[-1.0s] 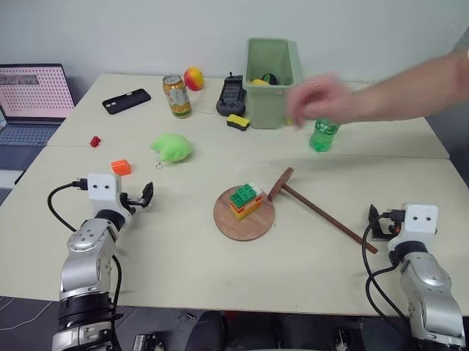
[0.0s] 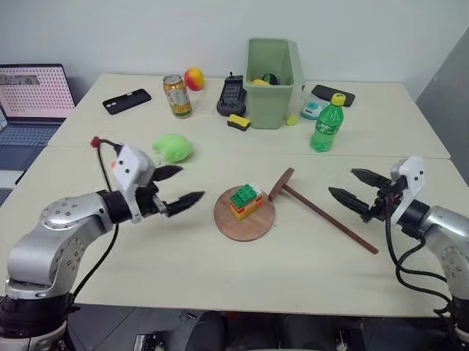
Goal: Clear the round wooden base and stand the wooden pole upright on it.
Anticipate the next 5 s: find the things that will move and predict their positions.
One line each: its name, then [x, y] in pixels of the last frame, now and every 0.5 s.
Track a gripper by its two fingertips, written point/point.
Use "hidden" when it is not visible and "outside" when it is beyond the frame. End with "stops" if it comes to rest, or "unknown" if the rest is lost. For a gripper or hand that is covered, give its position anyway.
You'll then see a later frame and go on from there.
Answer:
stack of colorful toy bricks: [246, 201] [246, 201] [246, 201] [247, 202] [64, 127] [63, 165] [67, 169] [69, 170] [61, 174] [66, 172] [66, 172]
wooden pole with disc top: [314, 208] [314, 208] [314, 208] [314, 208] [314, 208] [314, 208] [314, 208] [314, 208] [310, 207] [313, 207] [306, 189]
left gripper: [183, 168]/[205, 192] [220, 184]/[237, 208] [240, 190]/[256, 209] [240, 191]/[251, 205] [53, 124]/[70, 121] [54, 161]/[69, 159] [49, 162]/[76, 160] [36, 132]/[78, 131] [190, 157]/[211, 183] [235, 179]/[248, 213] [234, 185]/[248, 222]
right gripper: [328, 188]/[350, 170] [307, 213]/[323, 187] [294, 230]/[310, 199] [292, 228]/[308, 196] [268, 220]/[281, 185] [251, 205]/[262, 167] [252, 204]/[263, 164] [269, 198]/[279, 162] [304, 187]/[315, 162] [294, 199]/[306, 181] [284, 186]/[293, 172]

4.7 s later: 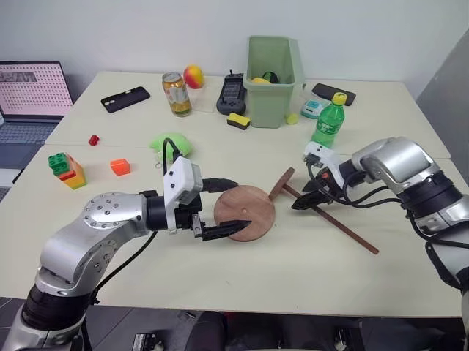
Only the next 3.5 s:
wooden pole with disc top: [314, 208] [300, 176] [286, 144] [262, 123] [246, 135] [236, 146] [239, 153] [241, 156]
left gripper: [239, 184]/[252, 222] [231, 186]/[246, 222] [224, 187]/[240, 223] [205, 206]/[226, 237] [196, 226]/[220, 255] [196, 220]/[221, 250] [195, 215]/[218, 244] [194, 212]/[217, 241]
right gripper: [291, 208]/[302, 190] [280, 172]/[287, 161] [268, 136]/[273, 131] [244, 112]/[249, 109] [228, 127]/[235, 123] [223, 149]/[229, 144] [227, 177]/[234, 168] [230, 194]/[237, 182]

